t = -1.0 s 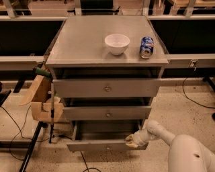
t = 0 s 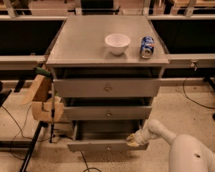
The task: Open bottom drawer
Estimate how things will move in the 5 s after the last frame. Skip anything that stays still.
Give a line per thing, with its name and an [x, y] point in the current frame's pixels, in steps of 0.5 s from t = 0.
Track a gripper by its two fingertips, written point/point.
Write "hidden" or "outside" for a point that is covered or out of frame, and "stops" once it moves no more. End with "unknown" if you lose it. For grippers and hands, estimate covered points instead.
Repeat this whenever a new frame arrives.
robot gripper with yellow fingers: [127, 139]/[127, 144] [129, 139]/[129, 148] [135, 137]/[136, 162] [135, 139]/[136, 169] [135, 140]/[135, 168] [135, 140]/[133, 165] [135, 140]/[132, 158] [134, 140]/[132, 155] [134, 140]/[132, 154] [134, 140]/[133, 158] [134, 141]/[135, 169]

